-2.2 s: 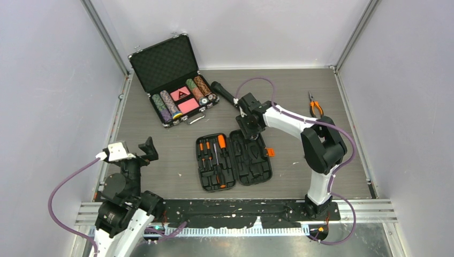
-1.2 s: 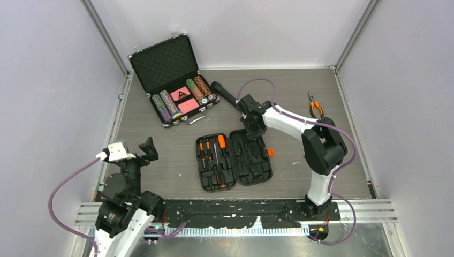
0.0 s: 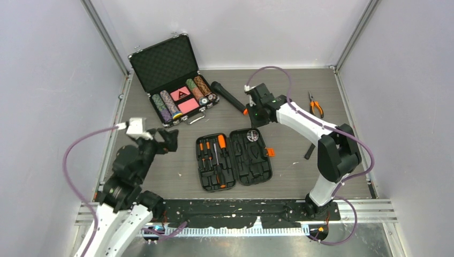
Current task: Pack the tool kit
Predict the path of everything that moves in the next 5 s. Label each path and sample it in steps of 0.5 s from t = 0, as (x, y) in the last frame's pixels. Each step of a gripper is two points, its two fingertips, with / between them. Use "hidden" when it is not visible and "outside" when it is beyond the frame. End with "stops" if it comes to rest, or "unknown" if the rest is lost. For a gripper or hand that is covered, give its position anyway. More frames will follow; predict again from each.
robot's left gripper: (158, 129)/(178, 129) (226, 122)/(235, 123) (249, 128)/(250, 128) (248, 133)/(249, 133) (250, 132)/(250, 132) (248, 132)/(248, 132) (248, 134)/(248, 134) (248, 134)/(248, 134) (237, 137)/(241, 137) (195, 98)/(215, 96) (147, 126)/(171, 124)
robot's right gripper: (253, 126)/(257, 125) (258, 129)/(262, 128) (255, 133)/(260, 133) (256, 132)/(259, 133) (257, 133)/(259, 133) (258, 133)/(260, 133) (258, 133)/(260, 133) (258, 133)/(260, 133) (259, 132)/(266, 133) (299, 94)/(315, 99) (316, 100)/(328, 104)

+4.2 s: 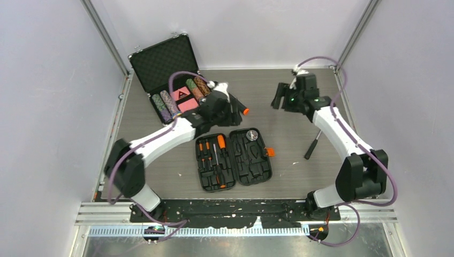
orange-handled pliers: hidden hidden hidden (316, 106) (299, 99) (261, 96) (237, 140) (236, 152) hidden (240, 146) (237, 148)
robot's left gripper: (228, 119)/(240, 118) (157, 111)/(180, 108) (146, 132)/(169, 131) (142, 131)/(167, 130) (143, 131)/(167, 130) (152, 129)/(175, 131) (180, 132)/(198, 139) (209, 145)/(221, 152) (227, 153)/(234, 158) (234, 161)/(236, 163) (233, 159)/(233, 159)
robot's right gripper: (273, 105)/(288, 107) (312, 97)/(327, 103) (314, 102)/(323, 105) (310, 109)/(314, 110) (295, 104)/(297, 104) (263, 105)/(265, 103) (247, 145)/(247, 142) (251, 153)/(251, 150) (251, 153)/(251, 150) (251, 151)/(251, 148) (249, 151)/(249, 144)

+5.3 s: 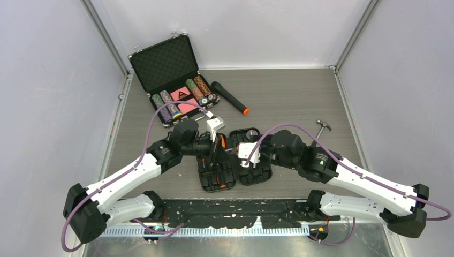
orange-handled pliers: (236, 150) (236, 145) (236, 141) hidden hidden hidden hidden hidden (254, 160) (254, 160) hidden
robot's left gripper: (231, 158)/(231, 158) (229, 153)/(229, 153) (230, 146)/(230, 146) (242, 148)/(243, 148) (245, 153)/(246, 154) (246, 154)/(246, 154) (247, 153)/(247, 154) (248, 153)/(251, 157) (247, 151)/(261, 167) (212, 151)/(231, 158) (199, 161)/(218, 168)
robot's right gripper: (249, 154)/(250, 138) (256, 139)/(269, 124) (259, 134)/(275, 132) (269, 148)/(285, 150) (273, 150)/(288, 153) (273, 152)/(289, 154) (275, 152)/(290, 156) (278, 155)/(294, 159) (277, 155)/(292, 158) (268, 157)/(280, 156) (253, 166)/(265, 162)

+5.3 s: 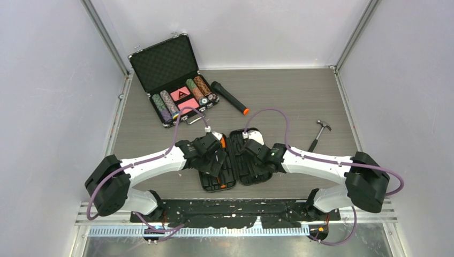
robot's right gripper: (254, 170)/(263, 166) (260, 167)/(267, 165) (260, 169)/(267, 166) (257, 154)/(265, 152) (255, 155)/(260, 153) (252, 155)/(255, 154) (253, 155)/(255, 154) (258, 155)/(262, 154) (261, 164)/(263, 164) (263, 168)/(264, 168) (256, 154)/(260, 152)

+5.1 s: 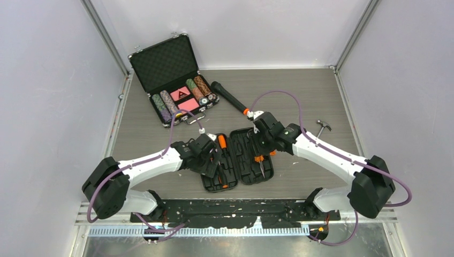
robot's left gripper: (194, 167)/(212, 173) (194, 168)/(212, 174) (194, 168)/(212, 174) (194, 167)/(212, 173) (194, 167)/(212, 173) (194, 167)/(212, 173) (192, 167)/(211, 173) (192, 167)/(210, 173) (190, 162)/(209, 167) (157, 143)/(180, 144) (146, 147)/(170, 147)
robot's right gripper: (254, 152)/(260, 150) (250, 152)/(253, 150) (251, 153)/(253, 152) (257, 146)/(261, 145) (266, 161)/(267, 161) (263, 157)/(263, 157) (261, 155)/(262, 155) (253, 155)/(253, 155) (256, 146)/(260, 145) (306, 133)/(322, 139) (312, 138)/(321, 143)

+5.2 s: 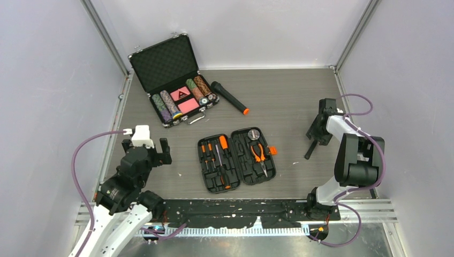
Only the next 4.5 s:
black-handled claw hammer: (316, 140) (316, 140) (316, 139) (293, 134) (269, 128) (249, 144) (243, 152) (237, 153) (232, 154) (221, 147)
robot's left gripper: (145, 147)/(169, 146) (144, 146)/(167, 145) (143, 146)/(167, 145) (151, 144)/(174, 145) (182, 138)/(200, 141) (210, 135)/(223, 134) (221, 142)/(231, 141) (228, 146)/(229, 146) (215, 144)/(216, 144) (199, 140)/(200, 139)
robot's right gripper: (311, 139)/(320, 144) (315, 135)/(321, 138) (320, 128)/(323, 129) (306, 119)/(308, 119) (262, 112)/(263, 111) (234, 142)/(235, 140) (230, 151)/(231, 149) (231, 151)/(231, 149) (240, 136)/(249, 124) (266, 158)/(280, 157)

